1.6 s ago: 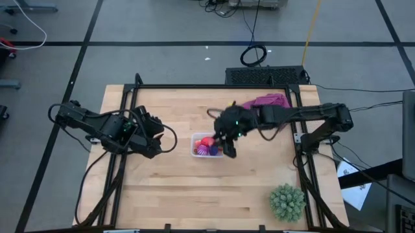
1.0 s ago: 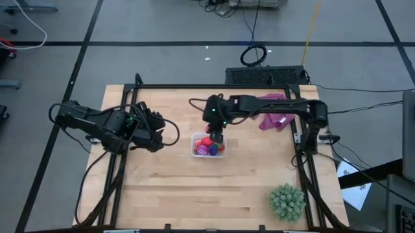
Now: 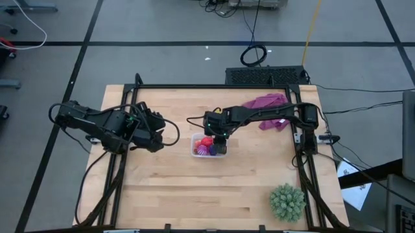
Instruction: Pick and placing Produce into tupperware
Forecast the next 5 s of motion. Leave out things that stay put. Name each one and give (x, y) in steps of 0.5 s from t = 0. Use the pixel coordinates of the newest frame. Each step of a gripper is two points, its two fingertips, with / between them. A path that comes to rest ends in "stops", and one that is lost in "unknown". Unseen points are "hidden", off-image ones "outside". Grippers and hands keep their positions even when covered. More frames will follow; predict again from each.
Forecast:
robot's left gripper: (157, 116)/(163, 129) (157, 116)/(163, 129) (157, 116)/(163, 129) (157, 116)/(163, 129) (156, 111)/(161, 124) (139, 109)/(143, 123) (131, 105)/(134, 118) (137, 109)/(143, 120) (136, 105)/(140, 117) (147, 120)/(150, 131) (159, 122)/(161, 133)
robot's right gripper: (215, 144)/(216, 140) (217, 143)/(217, 139) (216, 143)/(217, 139) (216, 145)/(217, 137) (212, 142)/(212, 134) (222, 138)/(220, 128) (245, 141)/(241, 130) (242, 132)/(240, 122) (250, 121)/(249, 112) (252, 132)/(250, 123) (259, 141)/(255, 133)

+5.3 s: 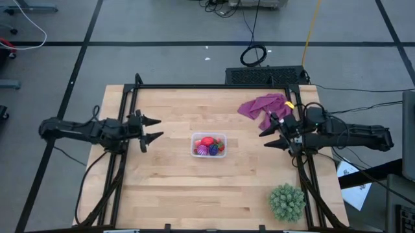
robot's left gripper: (162, 122)/(164, 133) (153, 115)/(155, 126) (152, 119)/(153, 130) (160, 126)/(161, 137) (160, 125)/(162, 135) (160, 123)/(162, 133) stops
robot's right gripper: (263, 144)/(259, 136) (264, 139)/(260, 130) (270, 145)/(265, 137) (266, 149)/(261, 141) (261, 144)/(258, 136) (261, 143)/(258, 135) (260, 138)/(258, 130) (257, 134)/(257, 125) stops

